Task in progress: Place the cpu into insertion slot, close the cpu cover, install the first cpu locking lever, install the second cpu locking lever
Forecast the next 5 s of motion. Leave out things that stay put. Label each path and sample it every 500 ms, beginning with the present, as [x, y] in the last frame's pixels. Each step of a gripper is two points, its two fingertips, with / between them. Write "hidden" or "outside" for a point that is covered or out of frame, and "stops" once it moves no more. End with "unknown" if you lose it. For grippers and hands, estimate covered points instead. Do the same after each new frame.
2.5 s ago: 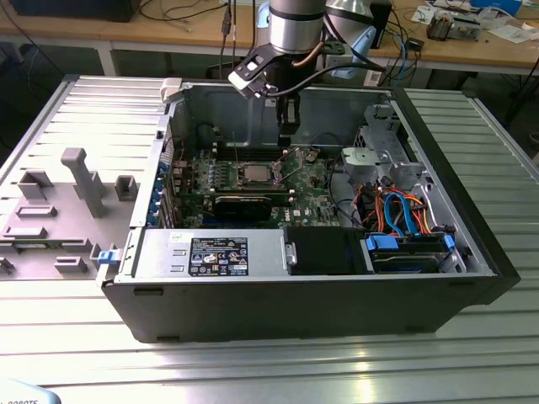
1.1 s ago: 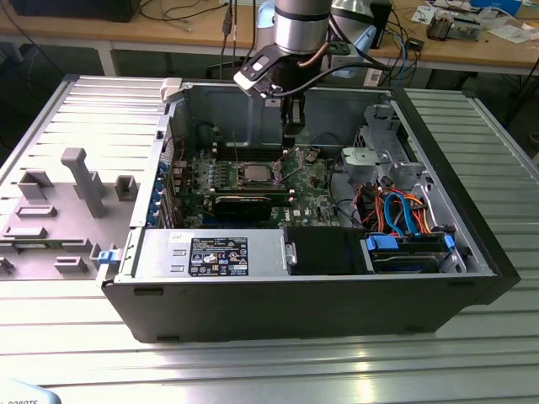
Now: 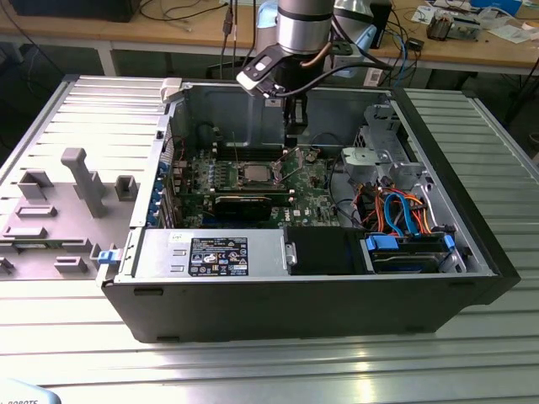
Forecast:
gripper: [289, 146]/[289, 145] [290, 146]/[290, 145] [292, 146]/[291, 145] [293, 146]/[293, 145] [293, 146]/[293, 145] [294, 146]/[294, 145] [296, 146]/[296, 145] [297, 146]/[297, 146] [298, 146]/[298, 146] [300, 146]/[300, 146] [302, 146]/[302, 146]

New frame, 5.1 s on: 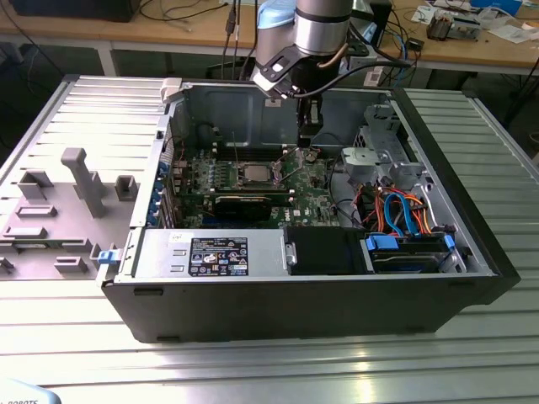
gripper: [302, 146]/[302, 146] [302, 146]/[302, 146] [303, 146]/[303, 146] [307, 147]/[307, 147] [311, 149]/[311, 149] [312, 152]/[312, 152] [311, 158]/[311, 157] [308, 159]/[308, 159] stops

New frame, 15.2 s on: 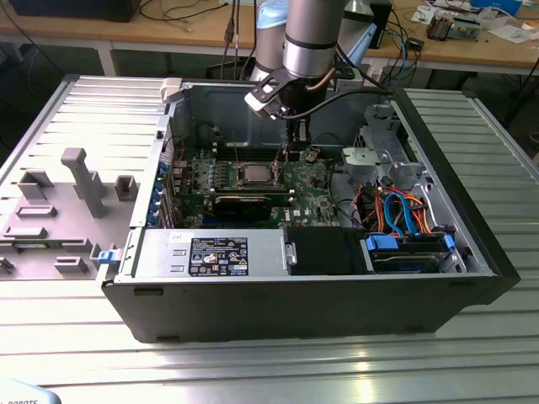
metal CPU socket cover: [280, 162] [279, 162] [279, 162] [279, 162] [278, 162] [277, 162] [277, 162] [276, 162] [276, 162] [273, 163] [268, 166]

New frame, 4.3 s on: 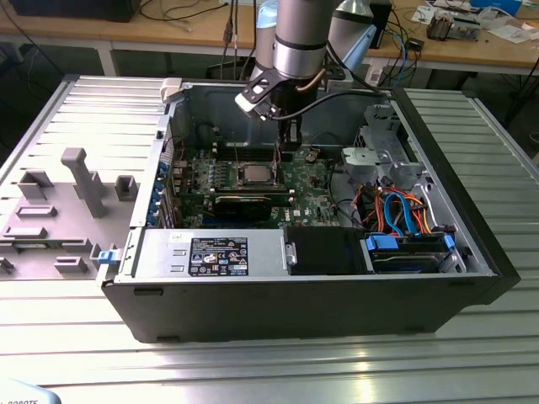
metal CPU socket cover: [275, 162] [270, 165] [266, 168] [261, 171] stops
gripper: [284, 160]/[284, 160] [283, 160]/[283, 160] [282, 160]/[282, 160] [276, 162]/[276, 162] [272, 164]/[272, 164] [267, 165]/[267, 165] [267, 165]/[267, 165] [254, 167]/[254, 166] [248, 169]/[248, 169] [246, 172]/[246, 172] [245, 173]/[245, 173]

